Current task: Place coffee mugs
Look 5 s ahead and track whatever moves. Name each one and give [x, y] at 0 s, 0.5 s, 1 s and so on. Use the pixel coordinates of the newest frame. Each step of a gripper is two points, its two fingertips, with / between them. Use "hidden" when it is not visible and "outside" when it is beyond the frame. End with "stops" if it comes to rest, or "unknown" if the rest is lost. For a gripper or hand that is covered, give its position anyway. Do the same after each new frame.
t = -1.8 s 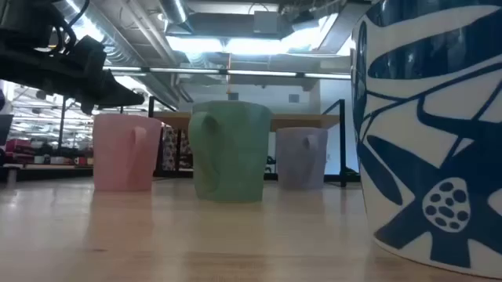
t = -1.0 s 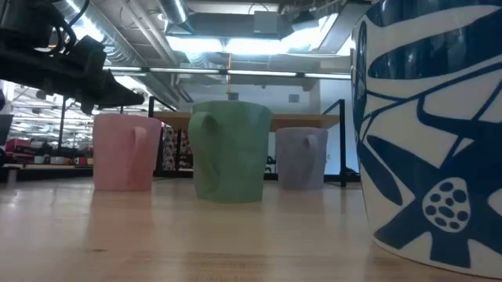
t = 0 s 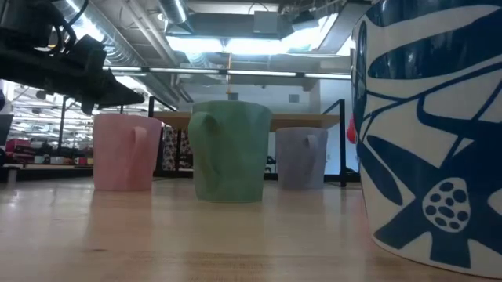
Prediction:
pink mug: [126, 152] [126, 152] [126, 152] [126, 152] [126, 152] [126, 152] [126, 152] [126, 152] [126, 152] [125, 151] [134, 131]
robot's left gripper: [144, 99]/[144, 99] [142, 48]/[142, 48] [140, 37]/[140, 37] [134, 30]/[134, 30] outside outside [119, 43]/[122, 35] [118, 93]/[120, 85] [121, 127]/[124, 121] [124, 145]/[127, 141] [122, 157]/[122, 157]
robot's right gripper: [397, 65]/[397, 65] outside outside outside outside outside [416, 20]/[412, 25] stops

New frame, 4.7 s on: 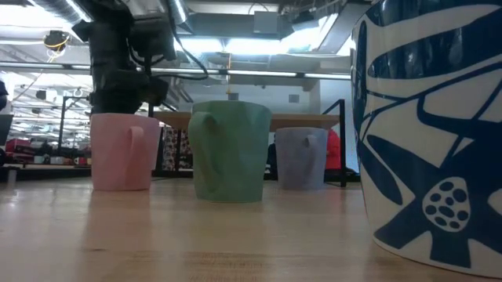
pink mug: [124, 151] [141, 118] [158, 85] [176, 52] [185, 50] [192, 60] [195, 82] [193, 93] stops
robot's left gripper: [121, 156]/[123, 154] [124, 156]/[124, 156] [145, 126]/[146, 126] [169, 72]/[170, 71] [177, 63]/[178, 63] [183, 71]/[184, 71] [186, 90]/[187, 90] [183, 99]/[183, 98] [183, 100]/[184, 100] [186, 102]/[187, 102] [185, 104]/[185, 104]

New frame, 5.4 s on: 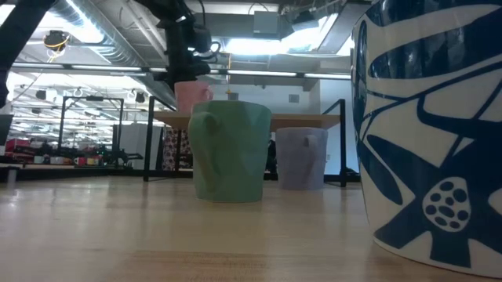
robot's left gripper: [185, 107]/[185, 107] [184, 107]/[187, 106] [193, 87]/[198, 87] [208, 52]/[212, 49] outside outside outside outside outside outside outside

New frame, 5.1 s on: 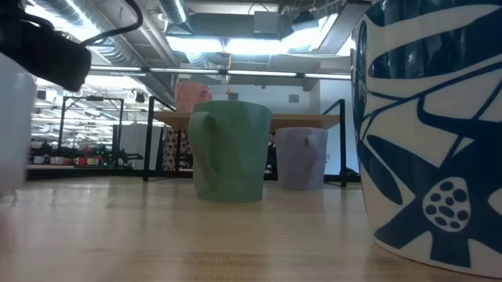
white mug with lettering: [0, 124] [32, 89] [93, 52] [166, 44] [179, 62] [180, 78] [182, 85] [182, 90] stops
robot's left gripper: outside [20, 137]/[20, 136] [84, 87]/[85, 86] [156, 74]/[157, 73] [165, 78]/[166, 78] [167, 92]/[168, 92] [169, 101]/[170, 100] [168, 101]/[169, 101] [172, 100]/[174, 100] [170, 100]/[176, 100] [168, 98]/[174, 98]

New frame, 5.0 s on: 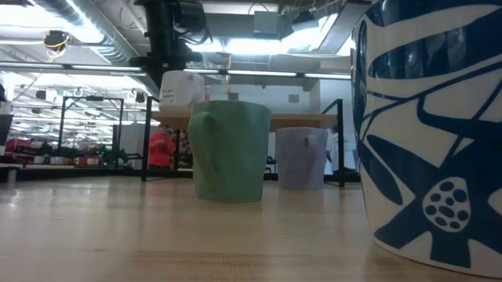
robot's left gripper: [168, 98]/[174, 98] [172, 96]/[178, 96] [170, 84]/[177, 83] [172, 63]/[178, 60] [201, 16]/[205, 6] outside [314, 46]/[322, 36] [286, 93]/[294, 89] [248, 57]/[255, 48] [197, 28]/[203, 19] [186, 20]/[191, 11]
robot's right gripper: [417, 20]/[411, 24] [417, 20]/[411, 24] [417, 20]/[411, 24] [417, 20]/[411, 24] [417, 20]/[411, 24] [417, 20]/[411, 24] [417, 19]/[412, 25] [416, 19]/[412, 25] [375, 35]/[361, 41] [360, 82]/[358, 87] [356, 90]/[362, 96]

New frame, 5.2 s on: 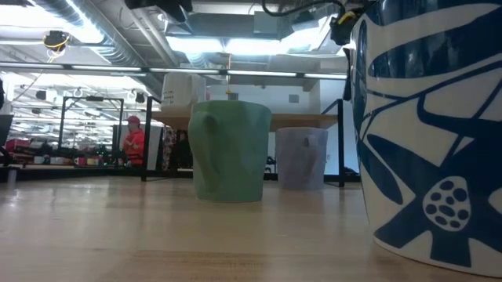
lavender mug: [301, 158] [304, 157] [307, 157] [309, 151] [307, 129] [282, 35] hidden hidden hidden hidden hidden
robot's left gripper: [185, 21]/[190, 13] [186, 21]/[191, 13] [186, 21]/[190, 12] [186, 21]/[191, 12] [195, 19]/[199, 12] [216, 6]/[217, 1] outside outside outside outside outside
robot's right gripper: [347, 94]/[355, 98] [332, 104]/[345, 109] [321, 122]/[334, 125] [328, 146]/[335, 147] [319, 114]/[319, 114] [294, 27]/[294, 27] outside outside outside outside outside

